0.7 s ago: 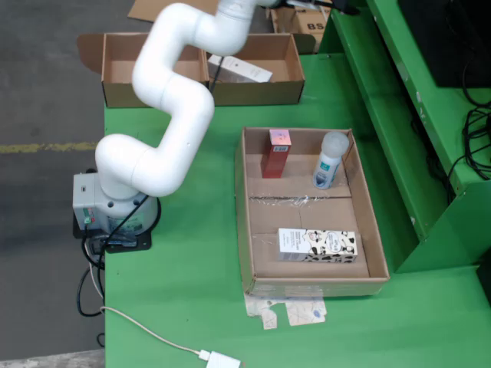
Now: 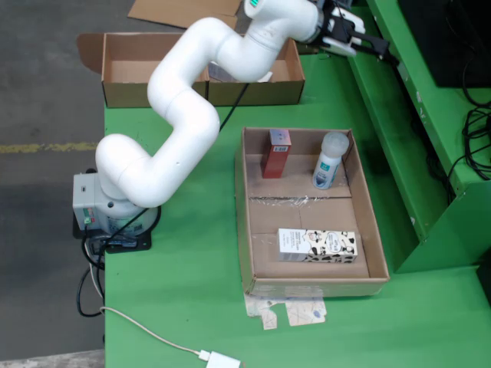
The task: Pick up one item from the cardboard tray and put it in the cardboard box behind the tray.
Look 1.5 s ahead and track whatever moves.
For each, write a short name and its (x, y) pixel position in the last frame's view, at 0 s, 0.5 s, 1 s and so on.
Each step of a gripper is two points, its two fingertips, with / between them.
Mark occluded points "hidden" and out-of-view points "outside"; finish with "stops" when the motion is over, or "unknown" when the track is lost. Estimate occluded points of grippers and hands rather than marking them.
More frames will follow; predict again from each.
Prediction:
black two-finger gripper: (400, 63)/(396, 64) (404, 110)/(400, 110) (410, 164)/(406, 163) (412, 226)/(408, 223)

